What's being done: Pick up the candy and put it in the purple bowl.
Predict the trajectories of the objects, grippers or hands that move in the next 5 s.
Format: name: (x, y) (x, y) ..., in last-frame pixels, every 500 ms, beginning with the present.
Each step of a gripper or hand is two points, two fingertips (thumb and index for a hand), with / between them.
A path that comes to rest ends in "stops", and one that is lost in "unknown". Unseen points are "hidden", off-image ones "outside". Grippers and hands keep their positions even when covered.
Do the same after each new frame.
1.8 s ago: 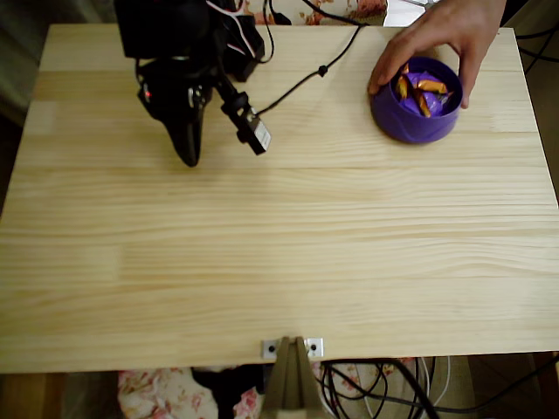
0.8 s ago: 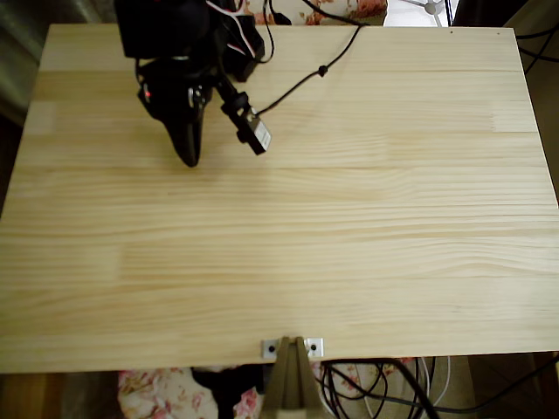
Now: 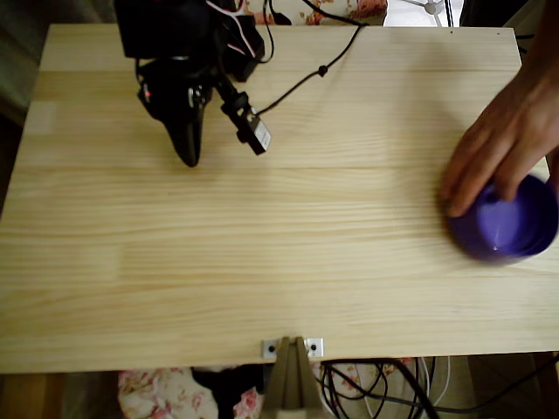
purple bowl: (503, 217) (224, 205) (224, 206) (218, 265) stops
human hand: (553, 190)/(506, 197) (367, 196)/(342, 209) (328, 204)/(282, 212) (346, 231)/(279, 241) (507, 131)/(491, 122) outside outside outside outside outside outside

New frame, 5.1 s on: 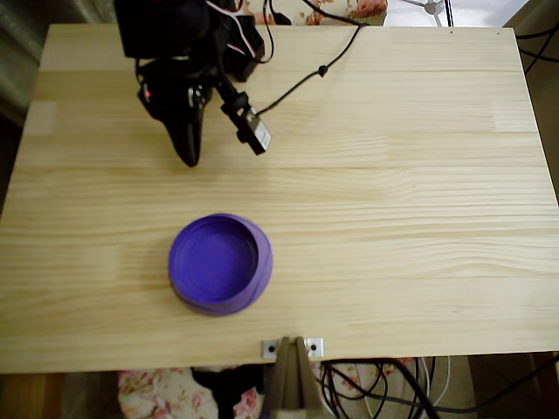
gripper: (195, 166)/(195, 166) (195, 166)/(195, 166) (195, 166)/(195, 166) (195, 166)/(195, 166) (195, 166)/(195, 166) (203, 166)/(203, 166) (225, 162)/(225, 162) (272, 151)/(272, 152) (275, 150)/(278, 153) (279, 174)/(287, 185) (271, 191)/(281, 209)

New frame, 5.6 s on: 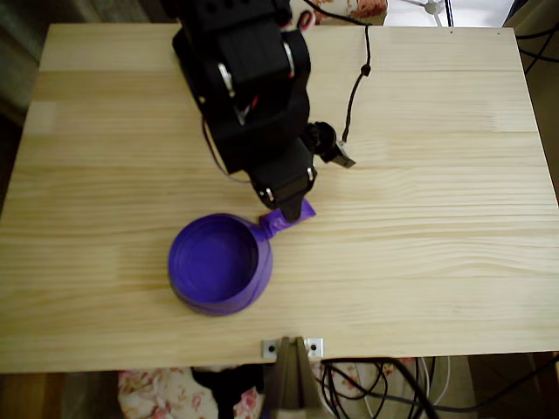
purple wrapped candy: (287, 216) (287, 216) (287, 216) (287, 214) (286, 209) (286, 200) (247, 237) (234, 249) (220, 261) stops
gripper: (278, 199)/(289, 218) (278, 206)/(289, 227) (280, 208)/(291, 228) (281, 214)/(287, 224) (282, 213)/(284, 217) (283, 206)/(285, 210) (246, 242)/(247, 247) (207, 260)/(207, 266) (210, 248)/(210, 258) (210, 240)/(210, 265) (170, 230)/(170, 230)

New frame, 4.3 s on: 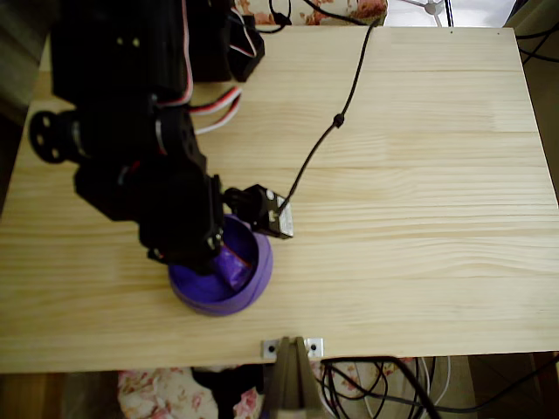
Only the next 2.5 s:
gripper: (211, 242)/(212, 267) (186, 240)/(186, 240) (181, 192)/(181, 192) (211, 171)/(211, 171) (201, 172)/(201, 172) (201, 172)/(201, 172)

